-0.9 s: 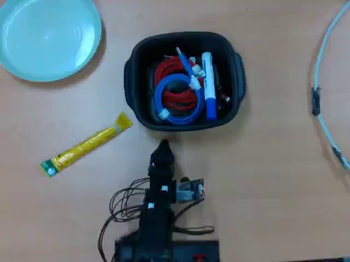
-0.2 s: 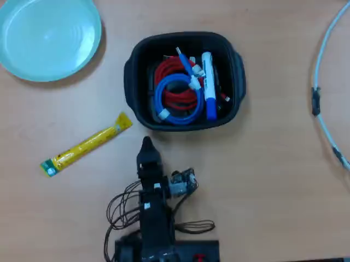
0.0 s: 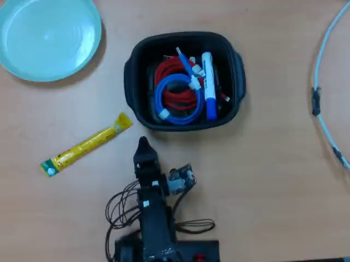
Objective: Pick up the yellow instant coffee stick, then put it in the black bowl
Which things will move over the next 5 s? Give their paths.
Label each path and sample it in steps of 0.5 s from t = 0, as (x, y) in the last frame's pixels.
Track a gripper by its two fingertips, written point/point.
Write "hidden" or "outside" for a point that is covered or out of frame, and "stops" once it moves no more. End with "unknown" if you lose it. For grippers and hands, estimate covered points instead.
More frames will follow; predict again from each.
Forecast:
yellow instant coffee stick: (87, 145) (87, 145) (87, 145) (87, 145) (87, 145) (87, 145) (83, 144) (77, 143) (72, 142) (86, 117) (132, 93)
gripper: (140, 159)/(145, 180) (132, 157)/(142, 179) (108, 140)/(125, 159) (92, 140)/(110, 155) (78, 138)/(97, 150) (87, 135)/(100, 151) (97, 148)/(99, 150) (98, 150)/(98, 150) (87, 145)/(87, 145) (102, 115)/(102, 115) (145, 93)/(145, 93)

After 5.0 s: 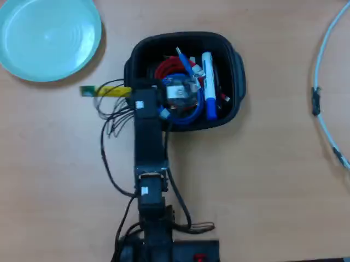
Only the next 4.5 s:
yellow instant coffee stick: (132, 93) (165, 97) stops
gripper: (145, 93)/(145, 93) (170, 102)/(170, 102) (171, 92)/(170, 105) (170, 91)/(169, 116) (171, 99)/(167, 126) (144, 136)/(144, 165) (147, 163)/(148, 190) (151, 170)/(150, 190) (152, 172)/(150, 190) unknown

